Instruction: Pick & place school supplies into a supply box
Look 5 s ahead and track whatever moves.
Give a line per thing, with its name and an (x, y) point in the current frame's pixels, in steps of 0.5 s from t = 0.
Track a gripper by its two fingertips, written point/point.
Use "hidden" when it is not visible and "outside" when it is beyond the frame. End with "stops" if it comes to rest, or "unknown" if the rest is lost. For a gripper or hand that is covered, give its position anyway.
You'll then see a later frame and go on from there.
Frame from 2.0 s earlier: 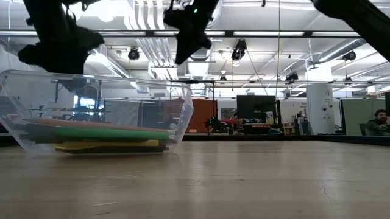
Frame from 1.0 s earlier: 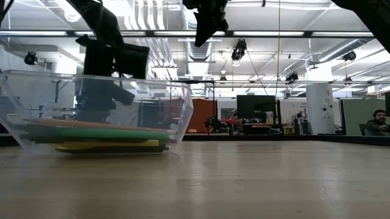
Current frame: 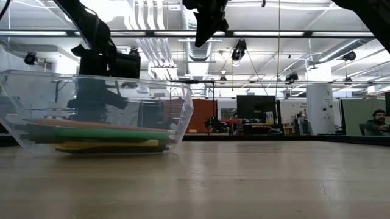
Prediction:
black pen: hidden hidden hidden (129, 64) (96, 107) (105, 127) stops
robot's left gripper: (79, 147)/(78, 149) (80, 148)/(80, 148) (121, 106)/(121, 106) (138, 64)/(138, 63) (109, 105)/(109, 105) (113, 106)/(115, 100) (125, 84)/(128, 76) (129, 102)/(134, 99) (111, 125)/(117, 124) (92, 142)/(98, 141) (97, 142)/(103, 140)
robot's right gripper: (197, 47)/(198, 47) (197, 47)/(197, 47) (197, 48)/(197, 48) (222, 39)/(223, 39) (224, 8)/(225, 8) (244, 32)/(244, 32) (246, 40)/(246, 40) (238, 38)/(238, 39) (231, 52)/(231, 52) (201, 65)/(201, 66) (190, 63)/(191, 64)

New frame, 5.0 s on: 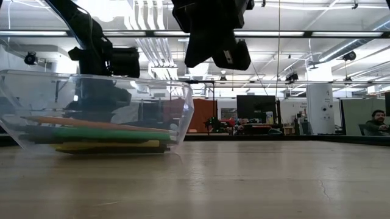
clear plastic supply box: (93, 113) (94, 113) (99, 119) (109, 126) (116, 127) (121, 127) (131, 130) (149, 140) (151, 137) (152, 139) (149, 122)
black pen: (105, 127) (105, 127) (106, 128) (115, 129) (120, 130) (123, 131) (128, 134) (137, 139) (144, 138) (143, 139) (128, 140)
orange pencil: (99, 125) (99, 125) (103, 132) (111, 142) (117, 146) (123, 148) (132, 151) (145, 157) (141, 148) (144, 146) (128, 134)
green pen: (101, 134) (101, 135) (106, 142) (114, 147) (118, 148) (120, 149) (127, 152) (139, 158) (141, 159) (142, 157) (138, 146)
yellow utility knife: (110, 147) (111, 147) (117, 150) hidden hidden hidden hidden hidden hidden hidden (149, 155)
robot's left gripper: (97, 142)/(103, 140) (96, 142)/(102, 140) (96, 142)/(101, 140) (122, 116)/(128, 111) (106, 129)/(111, 125) (86, 139)/(92, 135) (88, 138)/(94, 132) (103, 125)/(109, 116) (137, 84)/(141, 73) (138, 95)/(142, 85) (111, 123)/(116, 116)
robot's right gripper: (190, 63)/(191, 64) (165, 62)/(166, 63) (160, 84)/(161, 84) (190, 124)/(190, 125) (202, 143)/(202, 144) (196, 141)/(197, 141) (198, 144)/(199, 145) (200, 146)/(200, 147) (200, 148)/(201, 148) (207, 154)/(207, 154) (192, 139)/(193, 140)

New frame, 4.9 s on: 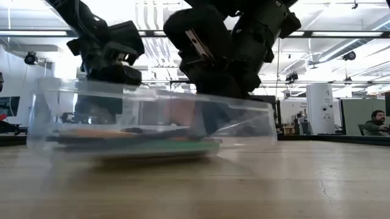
clear plastic supply box: (149, 123) (146, 118) (142, 113) (139, 109) (140, 109) (145, 109) (147, 109) (146, 107) (146, 107) (150, 111) (156, 131)
black pen: (128, 140) (130, 139) (132, 137) (134, 136) (134, 136) (134, 137) (134, 136) (135, 135) (135, 135) (135, 142) (143, 154)
orange pencil: (128, 135) (128, 131) (128, 128) (128, 125) (129, 125) (132, 126) (134, 126) (133, 124) (133, 123) (135, 127) (146, 140)
green pen: (139, 147) (136, 145) (133, 143) (131, 142) (131, 142) (132, 142) (132, 142) (130, 142) (129, 142) (133, 148) (140, 154)
robot's left gripper: (113, 121)/(119, 113) (99, 135)/(104, 128) (110, 135)/(115, 129) (106, 146)/(111, 141) (109, 146)/(114, 141) (115, 148)/(120, 143) (126, 139)/(132, 132) (120, 140)/(125, 133) (110, 149)/(115, 143) (108, 150)/(113, 144) (112, 146)/(117, 140)
robot's right gripper: (194, 141)/(194, 142) (184, 127)/(185, 127) (203, 81)/(204, 81) (219, 75)/(219, 76) (229, 59)/(230, 60) (238, 85)/(239, 86) (261, 138)/(262, 139) (269, 112)/(270, 112) (244, 65)/(245, 66) (236, 90)/(236, 90) (265, 123)/(266, 123)

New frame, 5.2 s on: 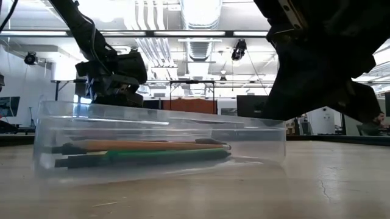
clear plastic supply box: (158, 140) (163, 131) (167, 123) (165, 116) (136, 116) (125, 120) (130, 123) (135, 124) (137, 122) (141, 122) (157, 122)
black pen: (146, 159) (163, 161) (180, 163) (189, 165) (165, 165) (168, 186) (199, 194) (213, 192) (213, 192) (232, 199) hidden
orange pencil: (151, 145) (157, 146) (163, 147) (161, 149) (129, 159) (149, 183) (159, 188) (156, 184) (158, 184) (177, 191) (244, 196)
green pen: (143, 157) (148, 158) (153, 160) (150, 160) (112, 154) (104, 163) (158, 204) (158, 204) (158, 204) hidden hidden
yellow utility knife: hidden hidden hidden hidden hidden (79, 103) (104, 182) (105, 183) (108, 183) (113, 188) hidden
red and black scissors: hidden hidden hidden (128, 92) (115, 109) (110, 114) hidden hidden hidden hidden hidden
purple pen: hidden hidden hidden (167, 86) (163, 104) (188, 114) (218, 142) (218, 149) (221, 149) (236, 148) (266, 148)
robot's left gripper: (113, 145)/(118, 139) (106, 147)/(112, 140) (124, 132)/(130, 121) (167, 77)/(171, 62) (159, 83)/(163, 67) (166, 91)/(171, 74) (149, 108)/(152, 97) (141, 87)/(142, 75) (149, 57)/(150, 41) (163, 51)/(165, 32) (175, 56)/(177, 34)
robot's right gripper: (265, 125)/(265, 126) (264, 129)/(265, 130) (266, 132)/(267, 132) (267, 134)/(268, 134) (264, 138)/(265, 139) (235, 152)/(236, 152) (233, 133)/(234, 133) (232, 134)/(233, 135) stops

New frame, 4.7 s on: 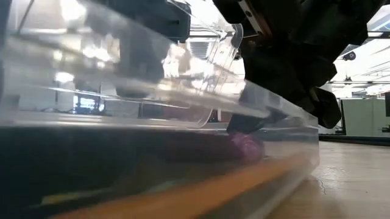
clear plastic supply box: (143, 122) (166, 122) (175, 122) (177, 122) (160, 122) (138, 123) (117, 124) (105, 136) (119, 138) (134, 137) (152, 137)
black pen: (244, 204) hidden hidden hidden hidden hidden (158, 189) (144, 186) (166, 182) (186, 178) (186, 172)
orange pencil: (189, 195) (280, 197) (313, 198) (317, 198) (283, 191) (241, 183) (199, 174) (201, 168) (222, 162) (234, 159) (229, 155)
green pen: hidden hidden hidden hidden hidden hidden (161, 195) (171, 184) (194, 173) (209, 167) (205, 162)
yellow utility knife: (116, 192) hidden hidden hidden hidden hidden (104, 179) (99, 182) (129, 177) (154, 173) (160, 168)
purple pen: (245, 148) (280, 149) (308, 152) (314, 153) (286, 151) (252, 147) (217, 144) hidden hidden (186, 138) (184, 138)
robot's left gripper: (171, 50)/(172, 29) (179, 54)/(181, 33) (181, 64)/(183, 44) (182, 62)/(184, 41) (181, 61)/(183, 40) (173, 71)/(176, 51) (165, 87)/(168, 69) (160, 117)/(164, 101) (143, 144)/(146, 132) (152, 144)/(156, 134) (160, 114)/(163, 104)
robot's right gripper: (228, 135)/(229, 135) (230, 125)/(230, 125) (260, 103)/(261, 104) (359, 33)/(359, 35) outside (345, 170)/(345, 171) (254, 158)/(255, 158) (213, 144)/(213, 145) (211, 116)/(211, 116) (193, 95)/(193, 96) (199, 90)/(200, 91)

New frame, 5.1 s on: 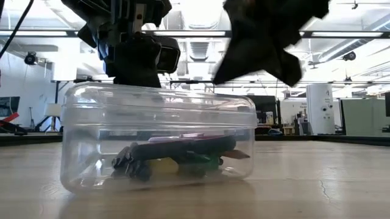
clear plastic supply box: (158, 137) (94, 135) (112, 127) (105, 131) (97, 135) (92, 137) (101, 136) (118, 136) (136, 135) (140, 135) (140, 135)
black pen: (186, 169) (131, 173) (146, 170) (141, 171) (136, 171) (129, 169) (132, 165) (143, 161) (155, 157) stops
orange pencil: (227, 153) (185, 157) (193, 154) (190, 155) (187, 156) (179, 156) (176, 153) (180, 150) (184, 147) stops
green pen: (203, 161) (169, 164) (180, 161) (176, 161) (173, 162) (164, 161) (162, 158) (169, 155) (175, 152) stops
yellow utility knife: (163, 167) (110, 170) (128, 165) (122, 166) (117, 168) (112, 165) (117, 160) (130, 157) (142, 154) stops
purple pen: (183, 137) (155, 135) (168, 135) (164, 135) (160, 135) (149, 135) (148, 135) (155, 135) (163, 135) stops
robot's left gripper: (153, 121)/(156, 112) (147, 121)/(149, 113) (173, 80)/(175, 72) (160, 39)/(161, 29) (149, 141)/(150, 134) (142, 142)/(143, 135) (135, 143)/(136, 136) (183, 69)/(184, 63) (158, 40)/(159, 34) (155, 11)/(154, 3) (144, 14)/(141, 7)
robot's right gripper: (213, 86)/(214, 86) (187, 119)/(188, 119) (226, 98)/(226, 98) (232, 96)/(232, 96) (223, 108)/(224, 108) (210, 134)/(211, 135) (188, 143)/(188, 144) (218, 120)/(219, 120) (237, 30)/(237, 31) outside (276, 16)/(276, 16)

